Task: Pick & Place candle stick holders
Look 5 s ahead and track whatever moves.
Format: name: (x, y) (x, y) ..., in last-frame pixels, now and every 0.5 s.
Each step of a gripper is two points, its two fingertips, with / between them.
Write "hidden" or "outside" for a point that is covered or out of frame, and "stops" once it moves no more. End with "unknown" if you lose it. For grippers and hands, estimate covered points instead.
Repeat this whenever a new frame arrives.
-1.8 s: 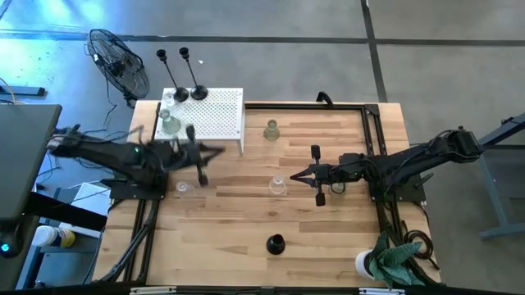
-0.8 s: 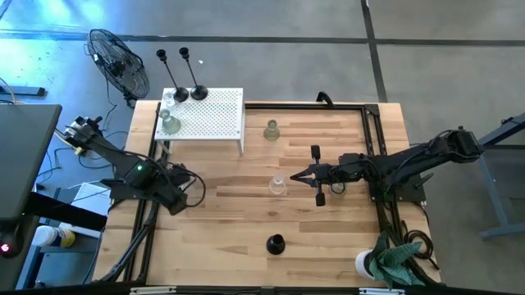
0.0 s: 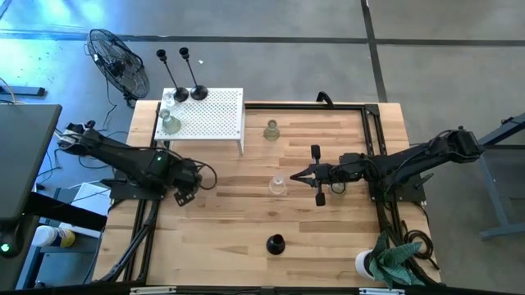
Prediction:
clear glass candle holder: hidden hidden hidden (218, 147) hidden hidden hidden (196, 102) stops
robot's left gripper: (178, 176)/(186, 190) (179, 180)/(185, 193) (185, 185)/(188, 194) (200, 159)/(204, 167) (210, 110)/(216, 118) (196, 91)/(202, 99) (191, 98)/(197, 105) (190, 93)/(196, 101) stops

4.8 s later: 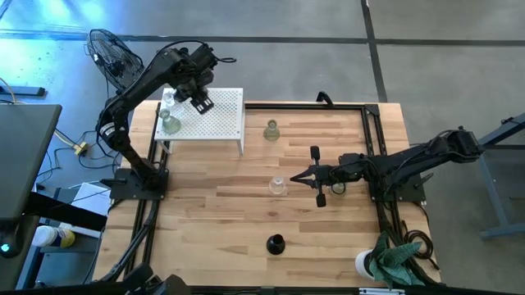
green glass candle holder: (337, 188) (337, 188) (337, 188) (337, 188) (337, 188) (337, 188) (337, 188) (337, 188) (337, 188) (337, 188) (321, 189)
robot's left gripper: (192, 93)/(198, 100) (193, 94)/(199, 101) (193, 93)/(199, 102) (189, 89)/(196, 98) (194, 87)/(200, 97) (224, 127)/(225, 129) (241, 186)/(241, 186) (235, 191)/(235, 192) (235, 193)/(235, 193) (235, 193)/(235, 193) (233, 185)/(233, 185)
robot's right gripper: (290, 179)/(290, 179) (290, 179)/(290, 179) (290, 179)/(290, 179) (290, 179)/(290, 179) (290, 179)/(290, 179) (291, 180)/(291, 180) (303, 185)/(303, 185) (343, 196)/(349, 188) (341, 191)/(352, 180) (335, 189)/(344, 179) (333, 190)/(338, 184)

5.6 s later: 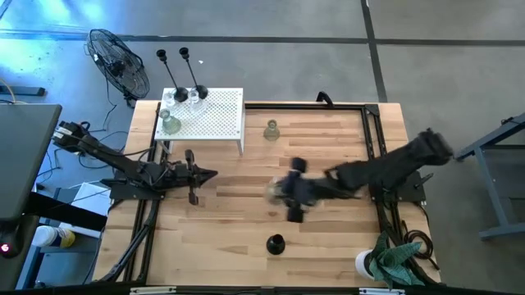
green glass candle holder: (275, 192) (250, 188) (241, 186) (245, 186) (245, 186) (245, 186) (245, 186) (245, 186) (245, 186) (243, 184) (224, 171)
robot's left gripper: (217, 173)/(217, 173) (216, 165)/(216, 165) (216, 165)/(216, 165) (216, 166)/(216, 167) (220, 170)/(220, 170) (231, 187)/(233, 194) (240, 171)/(245, 187) (242, 170)/(247, 186) (244, 171)/(247, 185) (243, 175)/(245, 184) (221, 165)/(224, 174)
robot's right gripper: (277, 195)/(278, 185) (238, 190)/(237, 181) (237, 189)/(235, 178) (238, 183)/(237, 170) (267, 176)/(267, 175) (290, 169)/(290, 168) stops

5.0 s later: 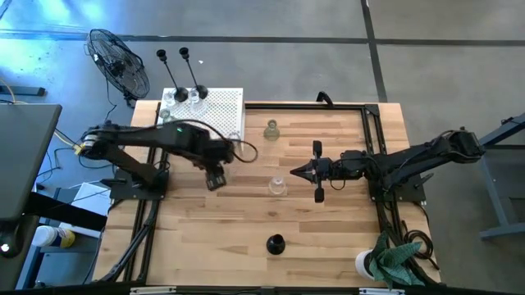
green glass candle holder: (222, 170) (210, 148) (198, 127) (194, 120) stops
robot's left gripper: (219, 163)/(222, 172) (201, 128)/(206, 137) (188, 111)/(195, 118) (190, 112)/(197, 119) (189, 111)/(196, 118) (186, 109)/(194, 117) (185, 106)/(195, 117) (194, 107)/(201, 119) (229, 180)/(229, 181) (228, 201)/(228, 201) (226, 198)/(226, 198)
robot's right gripper: (290, 172)/(290, 172) (290, 172)/(290, 172) (290, 172)/(290, 172) (290, 172)/(290, 172) (290, 172)/(290, 172) (290, 172)/(290, 172) (290, 173)/(290, 172) (290, 173)/(290, 173) (290, 173)/(290, 173) (297, 190)/(297, 190) (298, 236)/(296, 223)

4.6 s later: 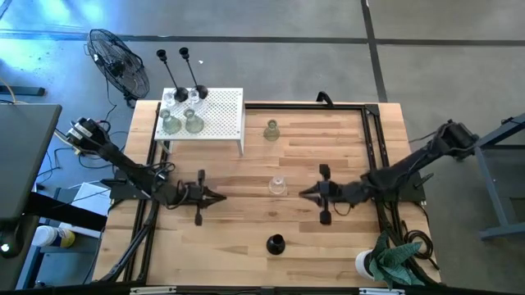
tall black candlestick holder: (276, 243) (276, 243) (275, 242) (270, 226) (249, 149) (230, 93) (225, 83) stops
robot's right gripper: (299, 196)/(299, 194) (295, 240)/(292, 226) (273, 245)/(271, 231) (272, 243)/(271, 241) (247, 149)/(247, 148) (224, 78)/(225, 77) (220, 71)/(221, 70) (221, 72)/(222, 71) (221, 74)/(225, 68) (230, 80)/(236, 72) (255, 107)/(255, 106)

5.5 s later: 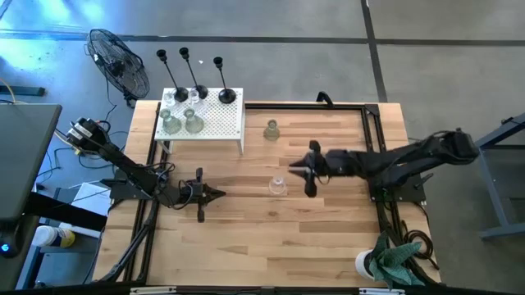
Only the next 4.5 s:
clear glass candle holder: (278, 186) (278, 186) (278, 186) (278, 186) (274, 170) (250, 137) (233, 112) (232, 107) stops
robot's right gripper: (287, 168)/(288, 164) (283, 189)/(286, 175) (275, 188)/(279, 173) (273, 185)/(275, 175) (271, 176)/(274, 167) (240, 124)/(243, 116) (226, 112)/(229, 104) (228, 105)/(231, 97) stops

